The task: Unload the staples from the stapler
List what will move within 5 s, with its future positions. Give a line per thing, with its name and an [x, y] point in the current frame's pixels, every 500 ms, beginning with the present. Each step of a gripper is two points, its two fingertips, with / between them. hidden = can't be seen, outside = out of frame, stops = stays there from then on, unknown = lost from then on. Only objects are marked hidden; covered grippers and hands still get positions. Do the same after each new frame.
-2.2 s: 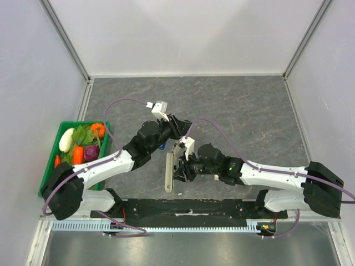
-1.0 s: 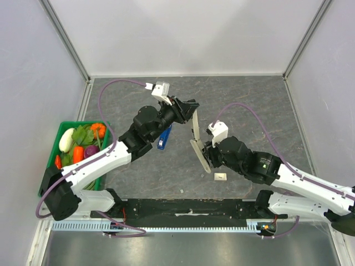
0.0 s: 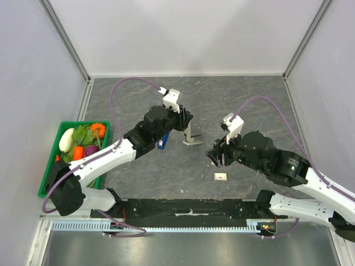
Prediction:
beige stapler: [190, 135] [183, 134] [185, 135] [178, 134] [173, 133] stops
robot's left gripper: [187, 113]/[192, 115] [183, 118]/[187, 120] [188, 122]/[192, 123] [180, 123]/[184, 124] [173, 120]/[182, 123] [170, 108]/[183, 111] [164, 132]/[176, 136] [159, 146]/[170, 152] [159, 148]/[170, 153] stops
robot's right gripper: [206, 152]/[215, 144] [203, 155]/[212, 148] [203, 159]/[212, 152] [203, 161]/[213, 154] [202, 162]/[213, 154] [204, 164]/[216, 157] [198, 175]/[210, 170] [196, 180]/[206, 175] [197, 177]/[204, 175] [199, 174]/[202, 174] [200, 174]/[201, 174]

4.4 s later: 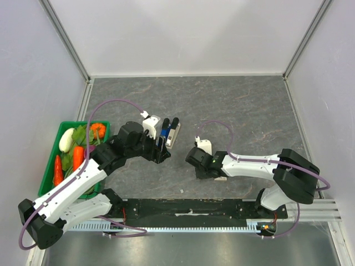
robot's left gripper: [159, 149]/[170, 154] [159, 149]/[170, 155] [159, 149]/[170, 155] [159, 149]/[169, 154] [159, 149]/[169, 154] [159, 149]/[169, 154] [159, 149]/[169, 154] [150, 143]/[162, 148] [144, 140]/[156, 144] stops
robot's right gripper: [199, 174]/[203, 174] [200, 174]/[201, 174] [204, 168]/[205, 168] [220, 172]/[221, 172] [224, 173]/[224, 173] [222, 173]/[223, 173] [217, 173]/[222, 172] [186, 183]/[192, 180] [177, 192]/[184, 188] stops

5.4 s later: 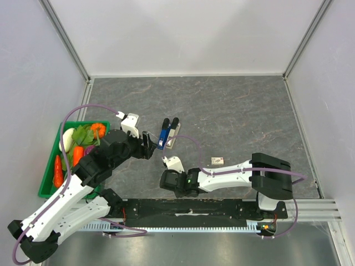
white staple box sleeve: [217, 161] [217, 161] hidden hidden hidden hidden hidden [217, 161] [217, 161] [214, 165] [206, 170]
robot's left gripper: [144, 140]/[156, 144] [144, 140]/[156, 144] [144, 140]/[156, 144] [144, 140]/[156, 144] [144, 140]/[157, 144] [145, 141]/[157, 144] [157, 147]/[168, 151] [161, 148]/[171, 152] [160, 148]/[170, 152] stops
robot's right gripper: [178, 190]/[180, 189] [184, 185]/[186, 184] [215, 173]/[216, 173] [219, 172]/[222, 172] [217, 174]/[220, 174] [216, 174]/[221, 174] [224, 166]/[231, 166] [232, 152]/[239, 153] [223, 153]/[229, 154] [216, 160]/[222, 161] [205, 163]/[212, 164]

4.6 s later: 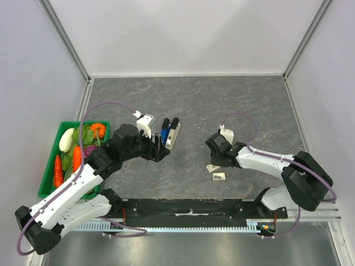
white staple box sleeve: [213, 167] [204, 172] [202, 178] stops
robot's left gripper: [158, 147]/[169, 151] [158, 147]/[169, 151] [158, 147]/[169, 151] [158, 148]/[169, 152] [167, 159]/[176, 163] [170, 172]/[180, 175] [171, 177]/[180, 179] [174, 177]/[182, 179] [175, 177]/[184, 179] [178, 176]/[187, 179] [184, 177]/[193, 180]
robot's right gripper: [212, 161]/[219, 162] [202, 164]/[209, 165] [202, 172]/[208, 173] [204, 172]/[211, 172] [218, 166]/[226, 167] [229, 168]/[235, 169] [224, 173]/[229, 173] [225, 175]/[228, 175] [224, 175]/[227, 175] [225, 176]/[225, 176] [222, 175]/[222, 175]

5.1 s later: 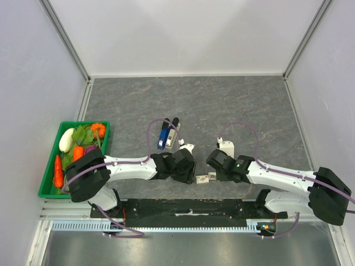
small white staple box tray: [215, 176] [215, 177] [214, 178] [213, 179] [211, 179] [211, 179] [210, 179] [208, 180] hidden hidden hidden
robot's left gripper: [185, 178]/[193, 180] [186, 178]/[194, 181] [187, 177]/[194, 180] [190, 176]/[194, 177] [192, 176]/[195, 177] stops
robot's right gripper: [221, 175]/[221, 175] [222, 176]/[222, 176] [222, 177]/[222, 177] [221, 177]/[221, 177] [221, 177]/[221, 177] [220, 178]/[220, 178] [219, 178]/[219, 178] [217, 179]/[217, 179] [215, 179]/[215, 179] [212, 178]/[212, 178] [211, 179]/[211, 179]

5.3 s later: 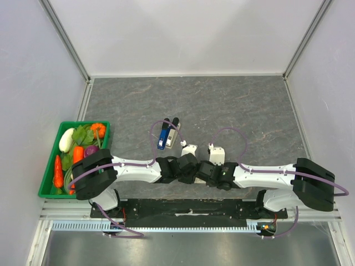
white staple box sleeve: [200, 180] [200, 179] [201, 179] [202, 179] [205, 180] stops
robot's left gripper: [192, 179]/[194, 179] [193, 179]/[195, 180] [193, 179]/[195, 180] [195, 180]/[197, 180] [195, 180]/[198, 181] [187, 183]/[196, 186] [193, 182]/[203, 185] [198, 180]/[208, 183] [200, 179]/[209, 182] [192, 178]/[197, 180] [196, 178]/[197, 178]

